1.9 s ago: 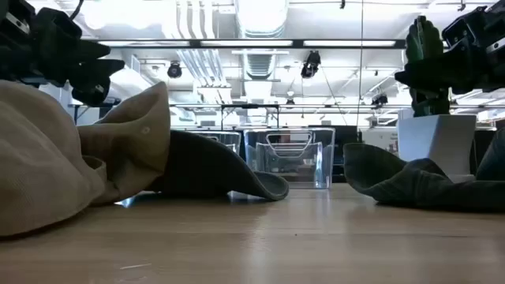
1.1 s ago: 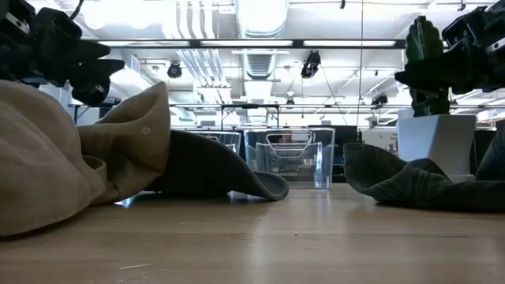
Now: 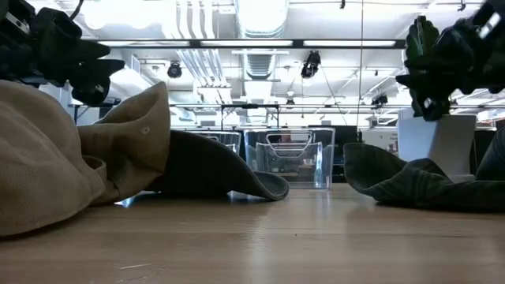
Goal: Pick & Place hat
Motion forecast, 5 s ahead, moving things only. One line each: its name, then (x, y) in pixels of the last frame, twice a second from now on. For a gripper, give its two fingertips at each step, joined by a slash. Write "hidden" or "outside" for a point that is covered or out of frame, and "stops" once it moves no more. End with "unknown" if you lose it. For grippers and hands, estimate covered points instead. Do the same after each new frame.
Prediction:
dark green cap: (450, 175) (450, 175) (450, 175) (450, 175) (450, 175) (450, 175) (420, 126) (365, 94) (307, 107) (300, 147) (295, 158)
robot's right gripper: (403, 67)/(396, 80) (400, 20)/(394, 37) (364, 5)/(360, 22) (456, 99)/(458, 105) outside (493, 144)/outside (470, 164)/(475, 166) (354, 23)/(354, 24) (322, 93)/(323, 93) (303, 127)/(304, 127) (276, 76)/(286, 79)

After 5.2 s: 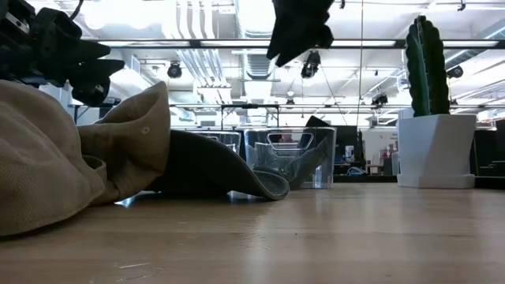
dark green cap: (294, 159) (294, 159) (294, 159) (294, 159) (294, 159) (291, 160) (279, 161) (269, 159) (264, 163) stops
dark gray cap: (197, 164) (197, 164) (202, 163) (207, 161) (254, 45) (310, 87) (291, 137) (280, 142) (273, 142) stops
clear plastic bin: (290, 158) (290, 158) (290, 158) (290, 158) (290, 158) (288, 158) (276, 153) (267, 152) (263, 159) stops
clear plastic bin: (199, 159) (199, 159) (199, 159) (199, 159) (199, 159) (198, 159) (190, 159) (180, 159) stops
robot's right gripper: (268, 59)/(275, 65) (216, 116)/(225, 118) (188, 158)/(200, 152) (233, 154)/(233, 154) outside (316, 80)/(316, 80) (291, 131)/(291, 131) (279, 136)/(281, 134) (269, 114)/(273, 111) (246, 77)/(252, 82) (197, 94)/(206, 99)

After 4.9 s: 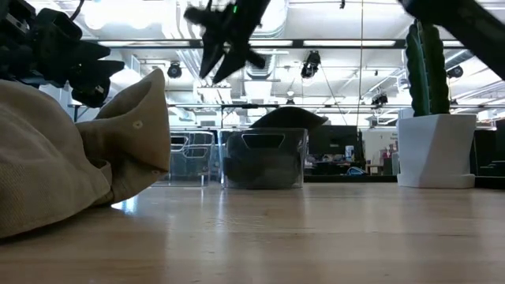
dark green cap: (264, 163) (264, 163) (282, 163) (296, 163) stops
dark gray cap: (273, 142) (273, 142) (292, 142) (306, 143) stops
tan cap: (114, 141) (114, 141) (114, 141) (114, 141) (114, 141) (114, 141) (108, 142) (107, 143) (109, 145) (128, 137) (182, 62)
tan cap: (31, 160) (31, 160) (31, 160) (31, 160) (31, 160) (31, 160) (26, 160) (25, 159) (26, 159) (34, 147) (62, 90)
clear plastic bin: (263, 159) (263, 159) (282, 159) (296, 159) stops
clear plastic bin: (177, 159) (177, 159) (194, 158) (207, 158) stops
robot's left gripper: (117, 81)/(104, 70) (117, 81)/(105, 70) (117, 81)/(105, 70) (117, 81)/(105, 70) (117, 81)/(105, 70) (109, 54)/(100, 33) (90, 32)/(77, 8) stops
robot's right gripper: (200, 80)/(210, 86) (197, 134)/(204, 135) (219, 156)/(223, 155) (221, 139)/(225, 138) (199, 42)/(205, 51) (134, 66)/(149, 79) (136, 105)/(152, 114) (119, 85)/(135, 98) (114, 108)/(135, 123) (127, 151)/(134, 156) (201, 72)/(202, 73)

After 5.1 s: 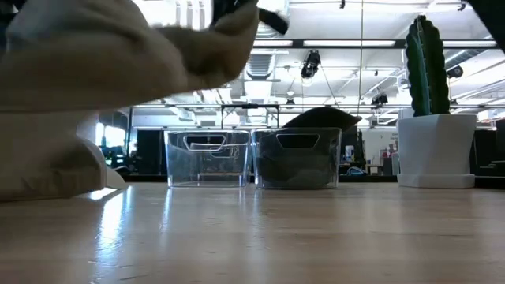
tan cap: (193, 47) (229, 109) (219, 77) (217, 131) (202, 148) (197, 150) stops
tan cap: (67, 79) (120, 175) stops
clear plastic bin: (208, 159) (208, 159) (208, 159) (209, 159) (198, 159) stops
robot's left gripper: (90, 35)/(77, 11) (90, 35)/(78, 11) (91, 36)/(79, 12) (92, 36)/(79, 12) (91, 36)/(80, 12) (96, 39)/(86, 16) (97, 40)/(87, 17) (110, 49)/(101, 28) (106, 55)/(101, 34) (18, 78)/outside outside
robot's right gripper: (212, 48)/(213, 48) (239, 85)/(239, 85) (241, 57)/(241, 57) (228, 102)/(228, 102) (226, 132)/(229, 132) (217, 123)/(220, 123) (218, 115)/(230, 116) (199, 77)/(215, 81) (209, 71)/(223, 83) (204, 105)/(222, 117) (189, 118)/(209, 132)

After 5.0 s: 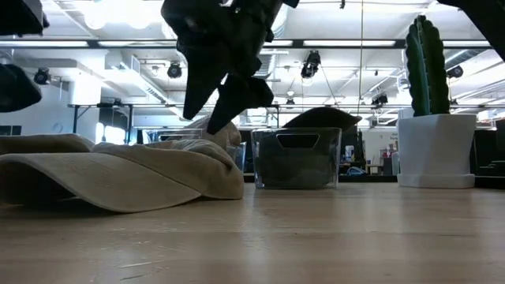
tan cap: (120, 175) (139, 172) (138, 177) (138, 177) (107, 173) (75, 169) (43, 166) (51, 174) (59, 183) (51, 175) (63, 189)
robot's left gripper: outside (12, 212)/outside (140, 131)/(122, 118) (138, 139)/(125, 141) (87, 188)/(72, 189) (83, 174)/(75, 161) (22, 182)/outside (32, 186)/(13, 174) (37, 186)/(18, 175) (39, 181)/(20, 168) (31, 208)/(13, 199)
robot's right gripper: (189, 118)/(209, 132) (190, 148)/(216, 162) (245, 154)/(262, 163) (208, 15)/(254, 99) (101, 110)/(186, 199) (54, 151)/(134, 215) (127, 125)/(180, 169) (144, 108)/(195, 150) (189, 129)/(242, 162) (121, 147)/(171, 186) (161, 145)/(214, 181)

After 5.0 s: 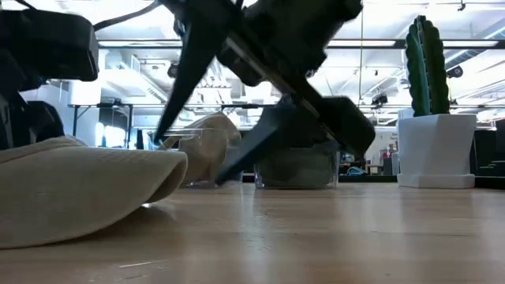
dark green cap: (297, 163) (297, 163) (297, 163) (297, 163) (297, 163) (297, 163) (313, 164) (320, 164) stops
dark gray cap: (306, 143) (306, 143) (306, 143) (306, 143) (306, 143) (306, 143) (321, 144) (330, 144) stops
tan cap: (195, 151) (195, 151) (195, 151) (196, 152) (199, 153) (200, 154) (216, 159) stops
tan cap: (63, 189) (65, 191) (65, 141) (126, 65) (212, 61) (206, 104) (216, 129) stops
clear plastic bin: (297, 159) (297, 159) (297, 159) (297, 159) (297, 159) (297, 159) (312, 159) (318, 159) stops
clear plastic bin: (194, 159) (194, 159) (194, 159) (195, 159) (197, 159) (197, 159) (215, 159) stops
robot's left gripper: (31, 208)/(13, 199) (35, 211)/(16, 200) (71, 144)/(58, 121) outside outside outside outside outside (72, 15)/outside outside (53, 157)/(53, 159)
robot's right gripper: (161, 145)/(214, 181) (121, 148)/(170, 188) (101, 114)/(135, 150) (174, 22)/(175, 23) (232, 16)/(232, 17) (211, 88)/(211, 88) (226, 126)/(226, 126) (217, 129)/(225, 127) (208, 61)/(217, 65) (261, 46)/(271, 57) (240, 55)/(254, 70)

